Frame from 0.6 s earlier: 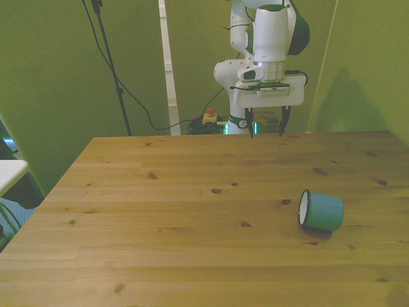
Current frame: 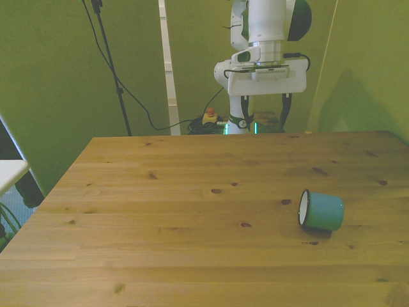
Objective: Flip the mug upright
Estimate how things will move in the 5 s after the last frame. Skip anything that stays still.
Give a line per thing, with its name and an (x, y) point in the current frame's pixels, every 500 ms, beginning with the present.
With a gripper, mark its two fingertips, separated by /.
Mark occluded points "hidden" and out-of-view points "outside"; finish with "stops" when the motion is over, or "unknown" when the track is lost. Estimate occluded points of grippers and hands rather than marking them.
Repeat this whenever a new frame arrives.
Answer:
teal enamel mug: (321, 211) (321, 211) (321, 211) (321, 211) (321, 211) (321, 211) (321, 211) (322, 211) (331, 213) (338, 216) (333, 211)
gripper: (250, 127)/(279, 125) (247, 147)/(282, 146) (268, 165)/(305, 160) (280, 190)/(316, 181) (304, 206)/(336, 189) (318, 205)/(347, 184) (323, 212)/(350, 189) (328, 209)/(353, 185) (333, 204)/(347, 190) (335, 201)/(341, 195) (337, 194)/(337, 193)

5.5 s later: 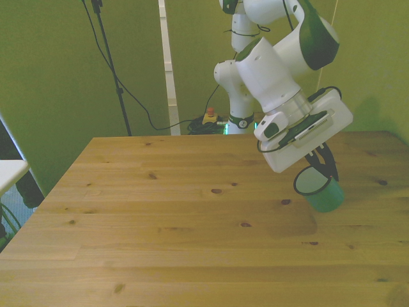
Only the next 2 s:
teal enamel mug: (319, 189) (298, 178) (269, 190) (263, 196) (263, 197)
gripper: (332, 177)/(332, 177) (313, 171)/(313, 171) (284, 184)/(284, 184) (279, 191)/(279, 191) (278, 191)/(284, 191)

